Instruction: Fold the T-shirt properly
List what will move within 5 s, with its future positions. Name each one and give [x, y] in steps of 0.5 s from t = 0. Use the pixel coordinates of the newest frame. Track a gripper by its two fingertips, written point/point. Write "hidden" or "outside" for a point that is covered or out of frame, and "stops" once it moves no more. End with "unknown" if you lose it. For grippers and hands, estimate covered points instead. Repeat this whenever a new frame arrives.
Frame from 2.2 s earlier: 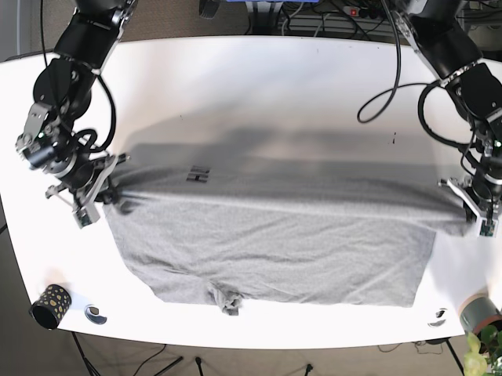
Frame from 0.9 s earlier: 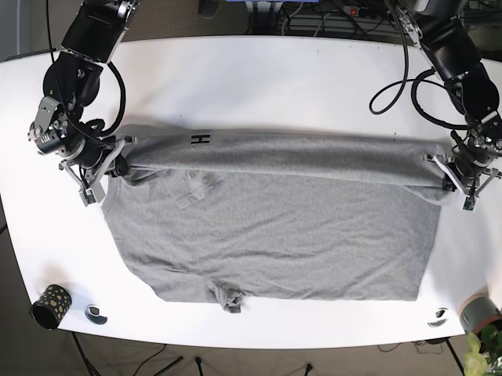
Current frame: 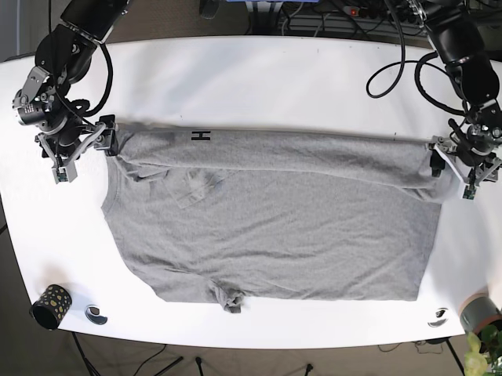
grey T-shirt: [276, 214] [276, 214] [277, 213] [280, 191] [283, 165] [288, 160] stops
robot's left gripper: [469, 187]/[438, 178] [459, 172]/[430, 165] [447, 169]/[434, 166] [459, 137]/[456, 136] [471, 105]/[469, 104] [479, 124]/[476, 123] [490, 137]/[468, 131] [499, 151]/[478, 144] [500, 155]/[478, 149] [500, 154]/[478, 147] [496, 154]/[475, 147]
robot's right gripper: [112, 153]/[78, 155] [127, 142]/[102, 142] [122, 145]/[113, 145] [111, 123]/[108, 123] [112, 81]/[109, 81] [129, 96]/[96, 104] [186, 123]/[155, 138] [201, 130]/[171, 143] [212, 123]/[197, 131] [205, 128]/[205, 128] [193, 165]/[192, 165]

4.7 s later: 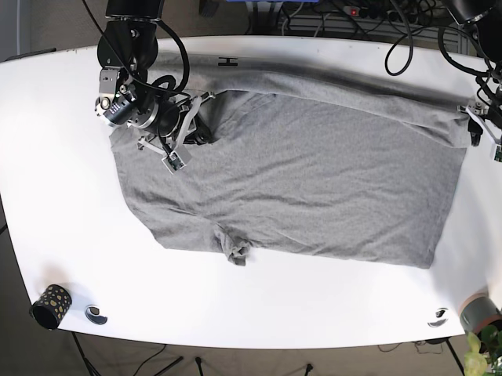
grey T-shirt: [289, 160] [289, 161] [289, 162] [289, 162] [289, 162] [289, 162] [289, 162] [293, 156] [298, 150] stops
robot's left gripper: [499, 154]/[478, 147] [493, 155]/[471, 148] [493, 156]/[472, 148] [485, 162]/[460, 155] [474, 141]/[448, 133] [484, 122]/[459, 116] [465, 124]/[457, 121] [480, 95]/[476, 94] [495, 103]/[478, 97] outside/[479, 165] [476, 216]/[449, 209]
robot's right gripper: [203, 140]/[203, 140] [192, 182]/[191, 182] [192, 199]/[191, 200] [174, 176]/[141, 190] [168, 112]/[133, 126] [154, 86]/[124, 96] [149, 83]/[123, 89] [136, 81]/[121, 85] [133, 90]/[109, 98] [131, 146]/[99, 153] [134, 204]/[106, 207]

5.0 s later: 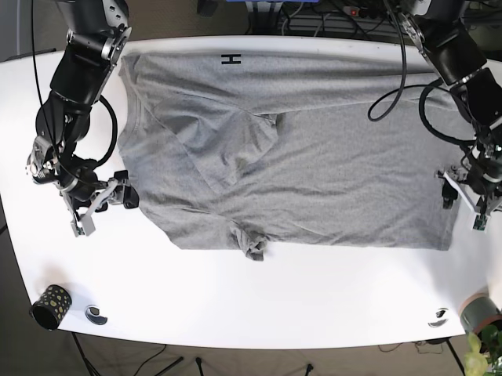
grey T-shirt: [298, 150] [298, 150] [298, 150] [298, 150] [298, 150] [298, 150] [297, 150] [297, 149] [296, 146] [295, 144] [294, 134]
robot's left gripper: [476, 216]/[449, 209] [470, 228]/[444, 225] [475, 231]/[450, 230] [471, 238]/[442, 243] [471, 227]/[443, 233] [470, 215]/[442, 220] [449, 225]/[426, 228] [441, 244]/[440, 244] [457, 248]/[457, 248] [467, 232]/[467, 232] [469, 218]/[469, 218]
robot's right gripper: [134, 204]/[106, 207] [155, 223]/[129, 223] [169, 218]/[150, 218] [163, 215]/[161, 215] [164, 215]/[162, 215] [165, 213]/[163, 213] [165, 210]/[163, 210] [164, 219]/[163, 219] [161, 229]/[160, 229] [137, 221]/[135, 221] [137, 186]/[136, 187]

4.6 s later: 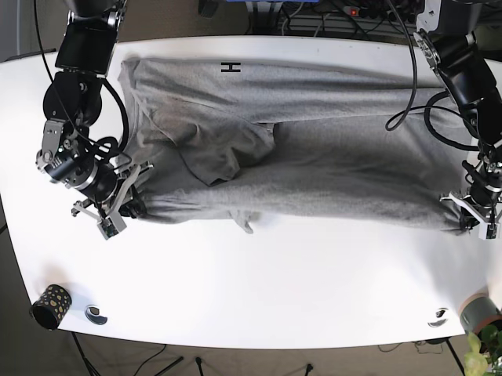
grey T-shirt: [295, 143] [294, 132] [294, 121] [293, 111] [293, 107] [292, 110] [288, 130] [283, 150] [282, 155] stops
robot's left gripper: [467, 231]/[467, 231] [472, 215]/[472, 215] [480, 181]/[480, 181] [486, 143]/[485, 143] [494, 129]/[474, 122] [481, 163]/[452, 150] [470, 128]/[443, 116] [459, 139]/[432, 129] [442, 146]/[415, 136] stops
robot's right gripper: [138, 214]/[137, 215] [136, 179]/[135, 180] [138, 143]/[137, 144] [142, 105]/[141, 105] [155, 88]/[127, 98] [172, 114]/[141, 126] [176, 99]/[158, 105] [159, 157]/[141, 161] [139, 177]/[120, 182] [170, 203]/[143, 211] [182, 213]/[159, 216]

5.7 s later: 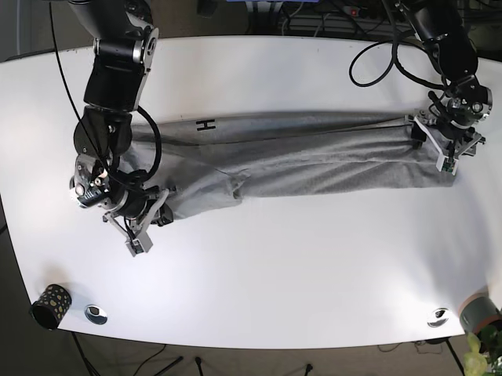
grey T-shirt: [279, 158] [281, 156] [283, 154] [283, 155] [284, 157] [284, 157] [284, 157] [285, 155] [263, 158] [247, 160] [244, 160]
robot's left gripper: [442, 145]/[415, 136] [447, 147]/[420, 137] [449, 146]/[422, 135] [450, 160]/[422, 150] [488, 149]/[455, 150] [470, 144]/[441, 147] [464, 142]/[440, 146] [455, 142]/[452, 142] [392, 163]/[389, 161] [324, 160]/[321, 158] [313, 167]/[310, 165]
robot's right gripper: [167, 219]/[166, 219] [147, 176]/[146, 176] [153, 157]/[122, 165] [198, 145]/[166, 156] [198, 150]/[169, 160] stops

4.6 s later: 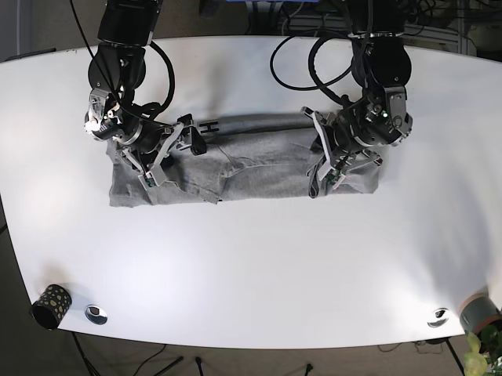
grey T-shirt: [244, 160] [244, 160] [244, 160] [244, 160] [244, 160] [244, 160] [243, 160] [238, 160] [221, 162] [223, 154] [229, 148]
robot's left gripper: [320, 157]/[317, 155] [307, 171]/[301, 166] [265, 195]/[242, 171] [379, 183]/[353, 171] [378, 165]/[375, 164] [380, 164]/[377, 164] [370, 163]/[367, 162] [358, 168]/[355, 166] [320, 165]/[317, 163] [281, 158]/[279, 156] [305, 145]/[302, 144]
robot's right gripper: [198, 153]/[169, 162] [198, 152]/[169, 162] [199, 153]/[169, 162] [182, 194]/[153, 200] [111, 201]/[93, 192] [117, 181]/[101, 169] [156, 177]/[139, 171] [141, 185]/[138, 185] [146, 186]/[143, 187] [206, 176]/[203, 178] [224, 163]/[221, 164]

